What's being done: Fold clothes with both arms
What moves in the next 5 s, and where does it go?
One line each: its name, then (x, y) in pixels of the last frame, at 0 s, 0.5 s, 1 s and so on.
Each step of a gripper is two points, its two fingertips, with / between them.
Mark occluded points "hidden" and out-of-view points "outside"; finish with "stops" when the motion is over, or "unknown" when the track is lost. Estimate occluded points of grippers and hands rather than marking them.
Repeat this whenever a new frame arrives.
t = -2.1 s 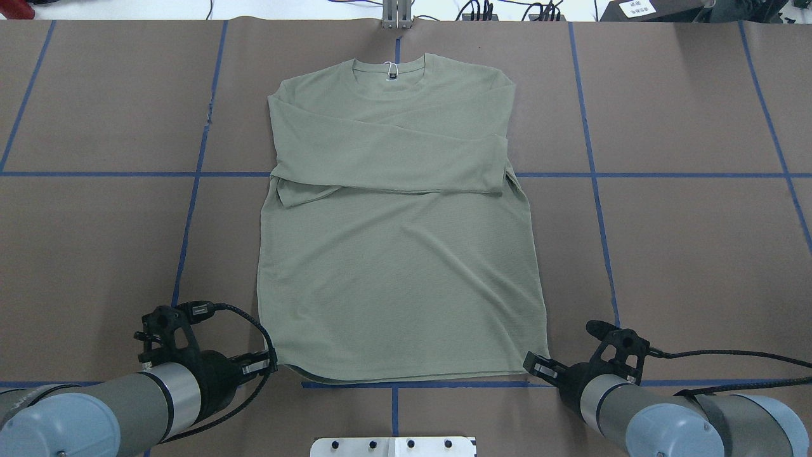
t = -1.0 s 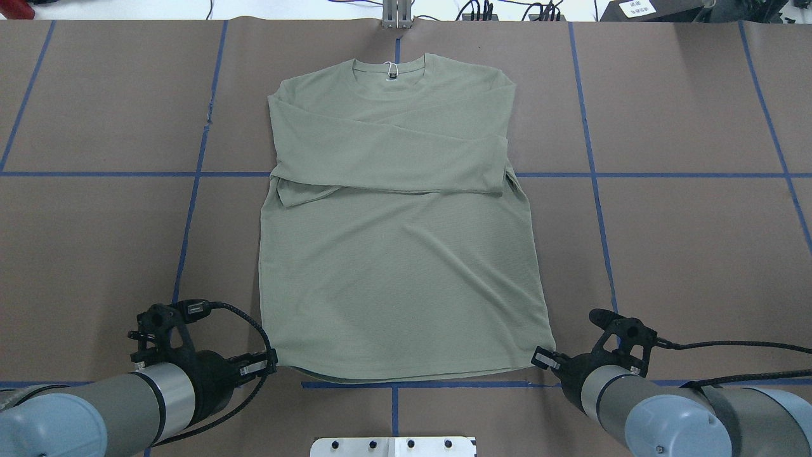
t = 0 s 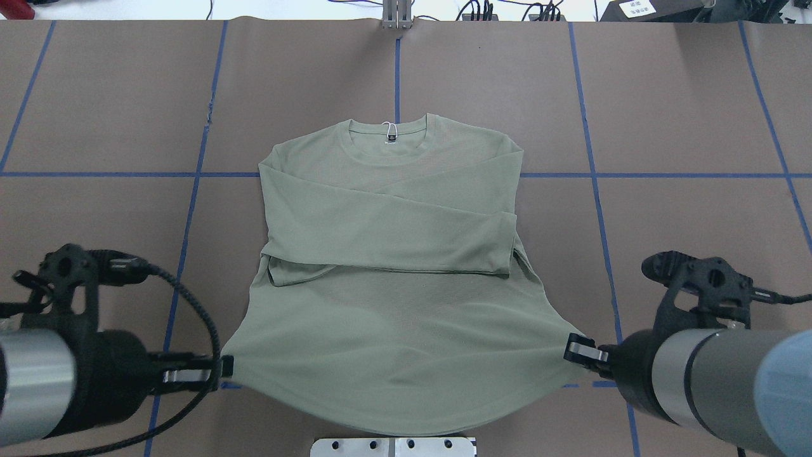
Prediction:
olive green shirt: (397, 281) (397, 241) (397, 212) (395, 205) (394, 198) stops
robot's left gripper: (226, 364)/(228, 364) (254, 231)/(256, 231) (259, 156)/(260, 156) (274, 134)/(275, 134) (260, 115)/(261, 115) (258, 114)/(260, 114) (250, 116)/(273, 120) (232, 176)/(276, 185) (244, 237)/(278, 238) (250, 255)/(273, 255) (263, 261)/(271, 261)
robot's right gripper: (588, 361)/(590, 362) (553, 260)/(555, 260) (524, 174)/(526, 174) (514, 127)/(515, 128) (519, 111)/(521, 111) (517, 116)/(519, 117) (494, 119)/(526, 124) (489, 120)/(536, 127) stops

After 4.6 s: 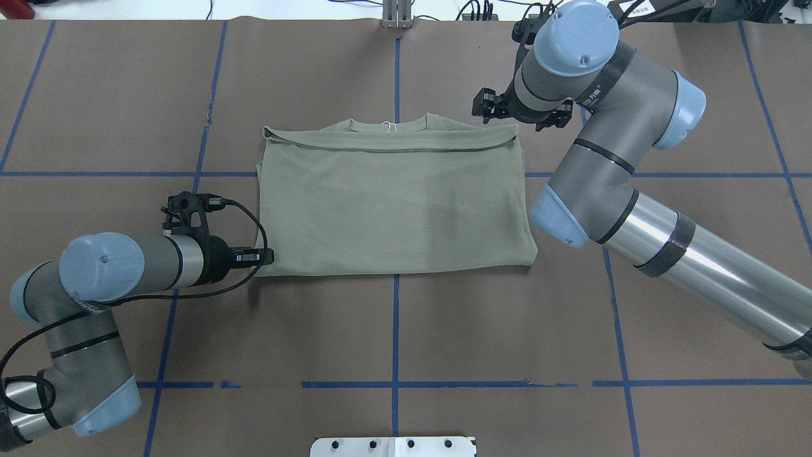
olive green shirt: (393, 198) (393, 199) (386, 202) (357, 192) (334, 160) (322, 145) stops
robot's left gripper: (251, 256)/(273, 255) (267, 262)/(268, 262) (250, 262)/(251, 262) (206, 185)/(207, 186) (215, 83)/(216, 83) (208, 48)/(222, 53) (190, 68)/(231, 81) (206, 90)/(247, 101) (212, 98)/(252, 108) stops
robot's right gripper: (487, 119)/(535, 126) (487, 120)/(535, 127) (486, 122)/(534, 128) (486, 125)/(533, 132) (482, 125)/(530, 132) (465, 133)/(512, 143) (416, 119)/(453, 136) (401, 131)/(427, 144) (402, 142)/(424, 152) (402, 147)/(423, 157) (401, 150)/(421, 158)

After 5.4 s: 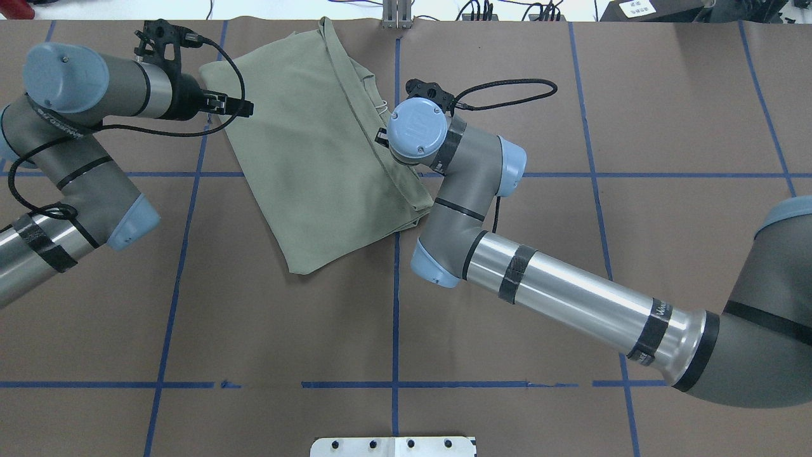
olive green shirt: (321, 145) (349, 170) (376, 195) (393, 210) (398, 216) (401, 218) stops
robot's left gripper: (211, 100)/(251, 109) (211, 100)/(251, 110) (211, 101)/(252, 110) (212, 101)/(252, 110) (212, 101)/(252, 111) (217, 108)/(257, 117) (221, 111)/(260, 121) stops
robot's right gripper: (404, 151)/(410, 154) (406, 154)/(407, 155) (446, 212)/(447, 212) (485, 261)/(486, 262) (469, 258)/(502, 263) (444, 279)/(496, 277) (454, 334)/(489, 325) (462, 336)/(484, 329) (468, 329)/(482, 323) (475, 325)/(475, 325) (499, 321)/(499, 321)

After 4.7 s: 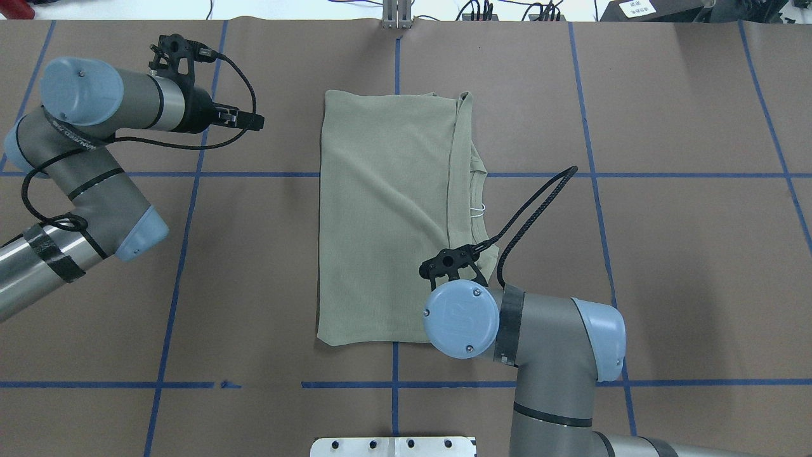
robot's left gripper: (223, 113)/(262, 123) (223, 113)/(262, 123) (223, 114)/(263, 124) (228, 115)/(267, 125) (246, 153)/(287, 155) (269, 230)/(314, 225) (297, 294)/(337, 277) (312, 326)/(347, 307) (315, 331)/(349, 315) (315, 332)/(348, 317) (317, 335)/(348, 321)
robot's right gripper: (479, 322)/(479, 322) (512, 325)/(512, 325) (513, 350)/(513, 350) (485, 329)/(516, 331) (465, 274)/(518, 279) (478, 256)/(526, 270) (490, 249)/(536, 267) stops

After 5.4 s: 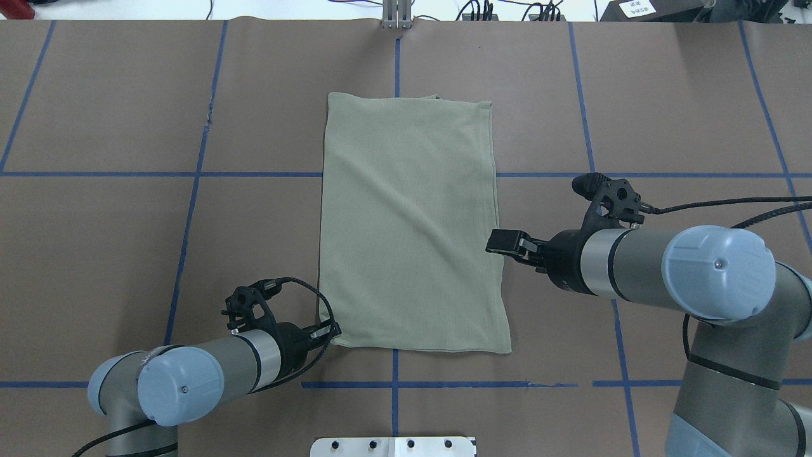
olive green shirt: (411, 223) (411, 223) (411, 223) (411, 223) (411, 223) (411, 223) (411, 223) (411, 223) (410, 252) (408, 266) (405, 242)
robot's left gripper: (328, 333)/(343, 326) (334, 330)/(339, 327) (337, 329)/(340, 328) (340, 328)/(343, 327) (341, 328)/(343, 327) (341, 328)/(343, 327) (341, 329)/(344, 328) (342, 329)/(344, 328) (339, 337)/(341, 336) (326, 348)/(329, 346) (333, 261)/(336, 260)
robot's right gripper: (490, 245)/(535, 264) (490, 245)/(536, 264) (488, 253)/(525, 280) (461, 290)/(492, 316) (455, 310)/(485, 334) (451, 310)/(481, 334) (453, 315)/(475, 333) (462, 319)/(464, 320) (471, 321)/(474, 323) (480, 326)/(483, 328) (474, 275)/(476, 277)

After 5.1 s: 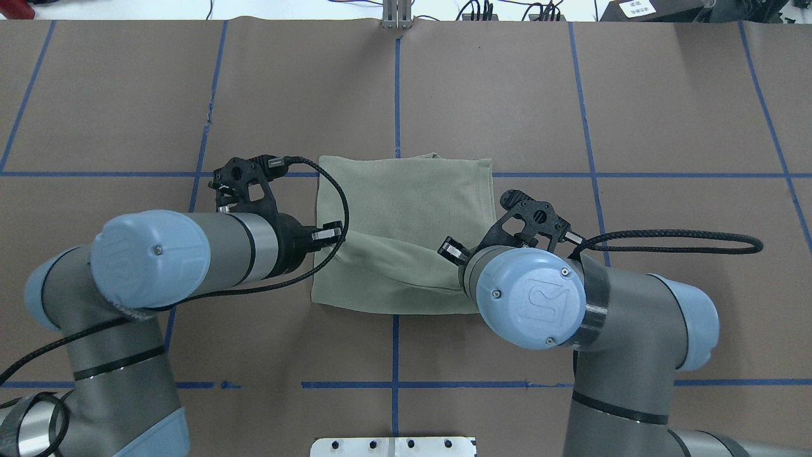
olive green shirt: (405, 236) (405, 227) (405, 224) (405, 223) (405, 223) (405, 223) (405, 223) (405, 223) (405, 223) (407, 220) (410, 217)
robot's left gripper: (331, 240)/(334, 239) (330, 188)/(333, 187) (337, 176)/(339, 175) (337, 176)/(339, 176) (336, 177)/(338, 176) (330, 175)/(341, 174) (287, 159)/(332, 163) (281, 157)/(327, 162) (281, 157)/(327, 162) stops
robot's right gripper: (471, 265)/(474, 267) (455, 224)/(457, 226) (454, 200)/(456, 201) (447, 188)/(449, 189) (450, 185)/(452, 186) (453, 180)/(462, 185) (427, 192)/(472, 208) (421, 230)/(467, 241) (445, 202)/(488, 212) (485, 142)/(527, 149) (480, 117)/(524, 121)

